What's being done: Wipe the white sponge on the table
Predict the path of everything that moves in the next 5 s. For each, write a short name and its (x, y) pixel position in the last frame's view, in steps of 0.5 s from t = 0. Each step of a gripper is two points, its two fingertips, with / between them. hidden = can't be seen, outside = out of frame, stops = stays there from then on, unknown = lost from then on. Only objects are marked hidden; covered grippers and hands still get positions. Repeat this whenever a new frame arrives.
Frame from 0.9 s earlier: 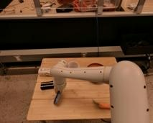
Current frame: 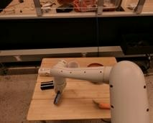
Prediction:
flat grey and black sponge: (57, 98) (57, 98) (59, 98) (67, 101) (81, 106) (79, 110) (64, 115) (57, 112) (55, 104) (60, 99) (65, 100)
robot's right gripper: (60, 95)/(58, 94) (64, 96)/(54, 93) (61, 95)/(58, 94) (69, 98)/(68, 98) (83, 102)/(82, 102) (81, 107)/(80, 106) (65, 111)/(64, 111) (58, 108)/(57, 108) (57, 100)/(56, 100) (62, 94)/(61, 94) (67, 96)/(67, 96)

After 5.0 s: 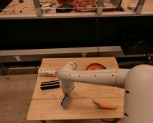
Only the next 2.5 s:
flat grey and black sponge: (65, 100) (67, 112) (57, 113) (51, 109) (53, 100) (58, 97)
robot's right gripper: (67, 96)/(67, 96) (70, 108)/(69, 107) (59, 110)/(58, 110) (52, 106)/(51, 105) (54, 96)/(53, 96) (62, 94)/(61, 94)

